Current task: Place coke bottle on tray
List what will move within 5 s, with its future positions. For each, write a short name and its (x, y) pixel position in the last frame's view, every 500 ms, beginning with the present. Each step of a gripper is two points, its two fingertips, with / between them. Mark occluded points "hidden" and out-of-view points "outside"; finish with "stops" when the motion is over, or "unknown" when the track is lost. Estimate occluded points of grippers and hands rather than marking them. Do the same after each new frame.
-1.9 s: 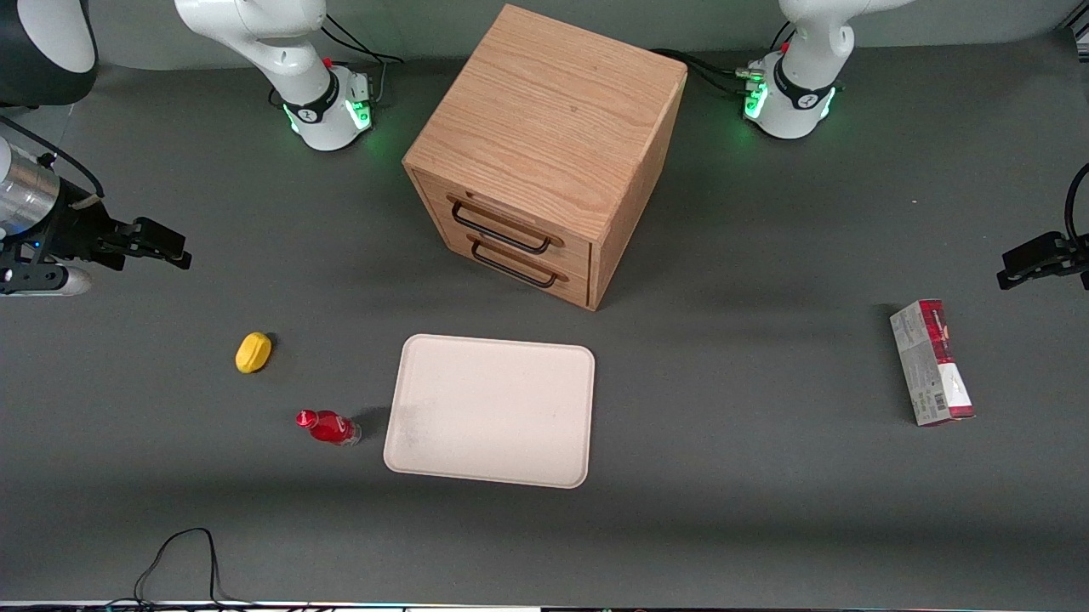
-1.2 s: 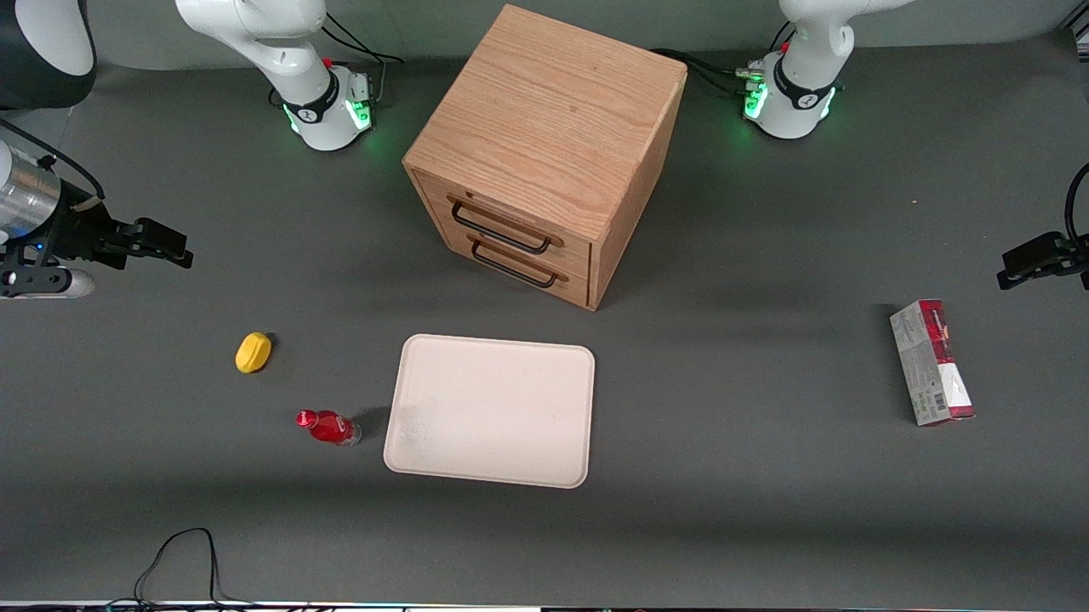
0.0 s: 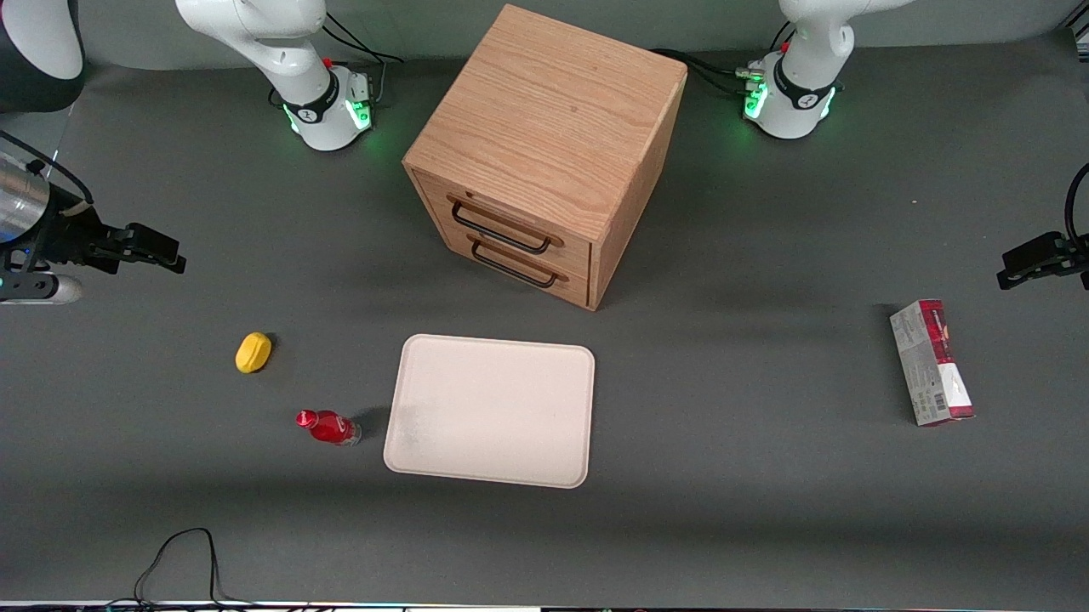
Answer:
red coke bottle: (330, 427) (330, 427) (330, 427) (330, 427) (330, 427) (330, 427) (330, 427) (330, 427) (296, 388) (260, 348) (230, 300)
gripper: (120, 268)/(181, 268) (168, 325)/(227, 332) (200, 342)/(260, 351) (206, 352)/(265, 361) (248, 401)/(301, 412) (277, 413)/(327, 423) (283, 414)/(331, 423) (302, 417)/(320, 421) (287, 405)/(305, 410) (216, 327)/(237, 332) (179, 267)/(202, 272)

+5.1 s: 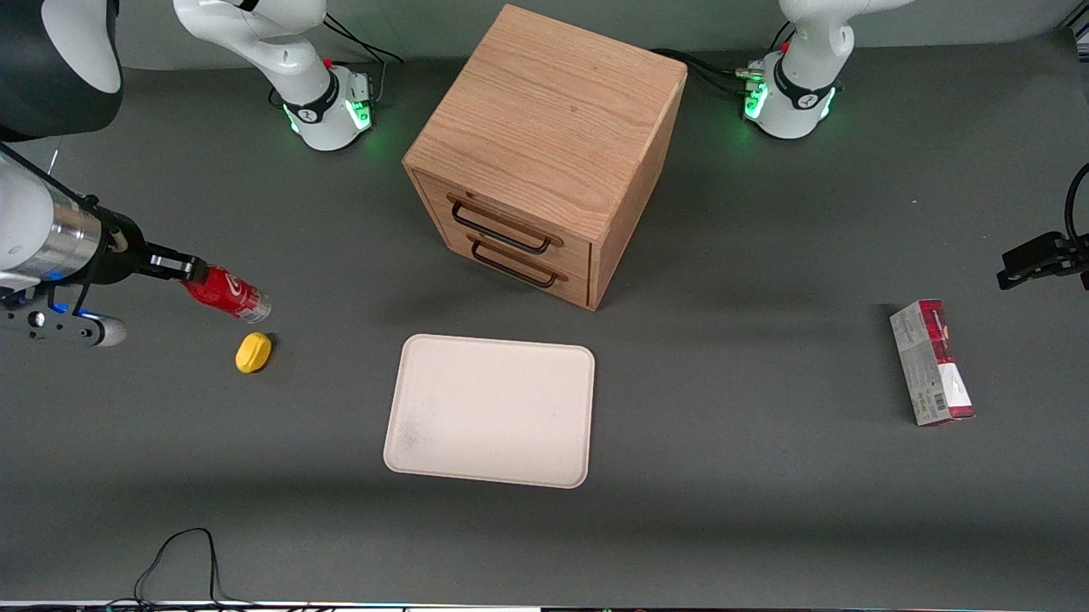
red coke bottle: (226, 292) (275, 354) (349, 387) (380, 409) (386, 421) (390, 427) stops
gripper: (181, 269)/(204, 275) (239, 337)/(260, 343) (346, 375)/(364, 384) (354, 388)/(371, 397) (361, 400)/(378, 408) (371, 411)/(386, 421) (376, 412)/(390, 424) (381, 412)/(392, 425) (384, 412)/(395, 426) (381, 408)/(398, 432) (372, 400)/(403, 441)

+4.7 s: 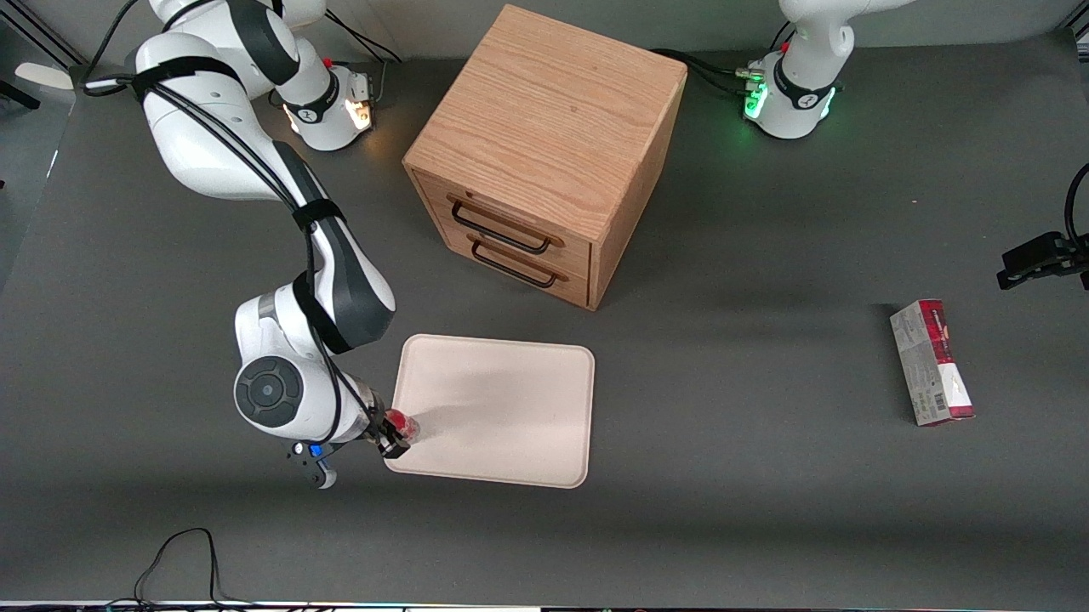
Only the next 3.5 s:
gripper: (375, 403)/(401, 438) (372, 400)/(402, 441) (356, 389)/(392, 428) (269, 351)/(319, 378) (177, 274)/(236, 284) (143, 220)/(205, 222) (143, 238)/(204, 240) (117, 226)/(178, 230)

